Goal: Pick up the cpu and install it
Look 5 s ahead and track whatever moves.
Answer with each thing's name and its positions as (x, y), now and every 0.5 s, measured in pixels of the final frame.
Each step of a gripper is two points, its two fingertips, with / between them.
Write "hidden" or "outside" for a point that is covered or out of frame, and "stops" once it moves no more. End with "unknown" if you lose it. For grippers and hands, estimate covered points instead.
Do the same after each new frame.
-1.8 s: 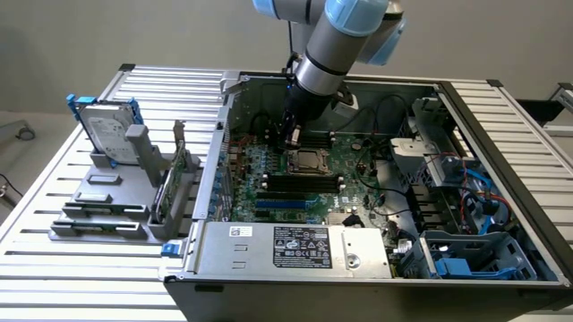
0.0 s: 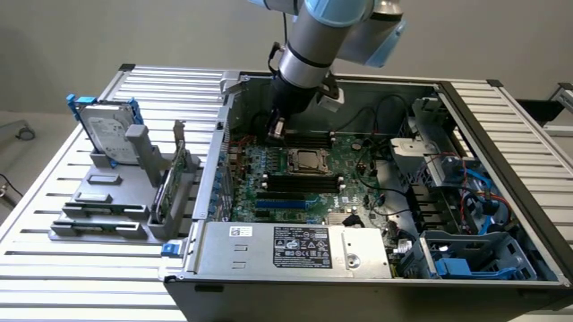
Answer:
thin metal CPU socket lever: (281, 147) (281, 145) (282, 142) (282, 140) (282, 140) (282, 140) (283, 140) (284, 140) (285, 140) (287, 140) (295, 140)
gripper: (266, 144)/(266, 144) (266, 140)/(267, 140) (267, 133)/(267, 133) (267, 132)/(267, 132) (267, 131)/(267, 131) (266, 130)/(266, 130) (268, 129)/(268, 129) (270, 129)/(270, 129) (274, 129)/(274, 128) (279, 129)/(279, 129) (285, 129)/(285, 129)

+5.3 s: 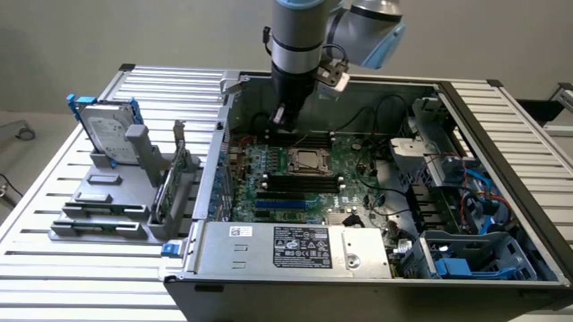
gripper: (289, 129)/(289, 129) (291, 131)/(291, 131) (290, 134)/(290, 134) (290, 137)/(290, 137) (290, 140)/(290, 140) (290, 143)/(290, 143) stops

